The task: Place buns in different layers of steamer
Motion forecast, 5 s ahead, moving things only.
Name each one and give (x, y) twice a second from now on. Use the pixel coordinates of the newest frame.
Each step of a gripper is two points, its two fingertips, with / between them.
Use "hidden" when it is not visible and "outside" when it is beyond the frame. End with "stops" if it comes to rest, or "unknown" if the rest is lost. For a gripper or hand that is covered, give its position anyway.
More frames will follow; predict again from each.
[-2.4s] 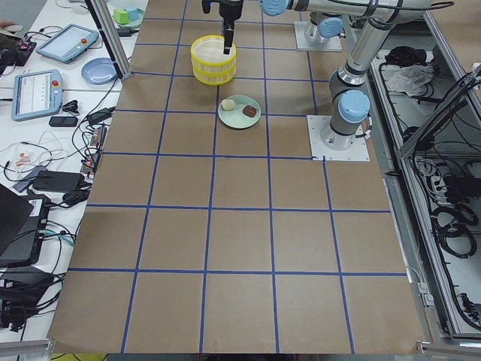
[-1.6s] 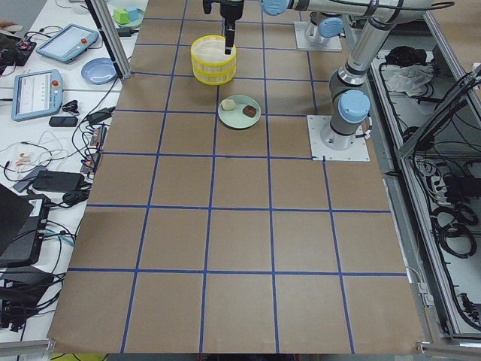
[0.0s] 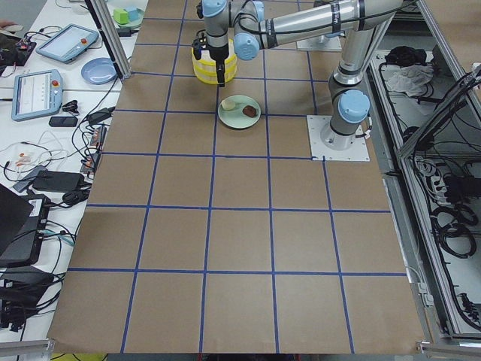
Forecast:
yellow steamer layer: (213, 55) (213, 49) (213, 40) (215, 27) (219, 20) (220, 17) (221, 17) (220, 22) (218, 30) (216, 37) (217, 43)
pale cream bun: (228, 105) (228, 105) (228, 105) (227, 103) (222, 95) (219, 91) hidden hidden hidden hidden hidden
right gripper: (221, 86)/(221, 80) (220, 99)/(220, 92) (220, 109)/(220, 102) (222, 110)/(222, 103) (217, 98)/(217, 93) (214, 82)/(214, 78) (213, 62)/(213, 57) (214, 63)/(214, 58) (216, 71)/(215, 65) (217, 79)/(217, 72) (224, 88)/(225, 81)
left gripper: (214, 40)/(214, 37) (215, 34)/(215, 31) (216, 25)/(216, 22) (217, 13)/(217, 10) (218, 7)/(218, 4) (219, 4)/(219, 1) (219, 4)/(219, 1) (219, 9)/(219, 6) (219, 17)/(219, 14) (218, 24)/(218, 21) (219, 29)/(219, 26)

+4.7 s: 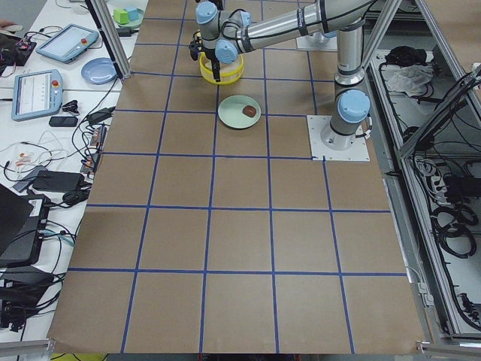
yellow steamer layer: (216, 40) (217, 45) (219, 50) (220, 53) stops
brown bun: (250, 111) (250, 111) (250, 111) (250, 111) (250, 111) (247, 108) (237, 93) (226, 77) (216, 63) (226, 57) (235, 51)
right gripper: (218, 81)/(217, 74) (227, 91)/(229, 85) (237, 101)/(241, 95) (243, 108)/(248, 102) (246, 111)/(250, 106) (246, 111)/(250, 105) (236, 95)/(239, 89) (227, 79)/(228, 73) (218, 63)/(218, 58) (224, 57)/(224, 52) (229, 51)/(229, 46)
left gripper: (218, 26)/(218, 23) (219, 30)/(219, 27) (221, 34)/(221, 31) (222, 37)/(222, 33) (223, 38)/(223, 34) (223, 38)/(223, 34) outside outside outside outside outside

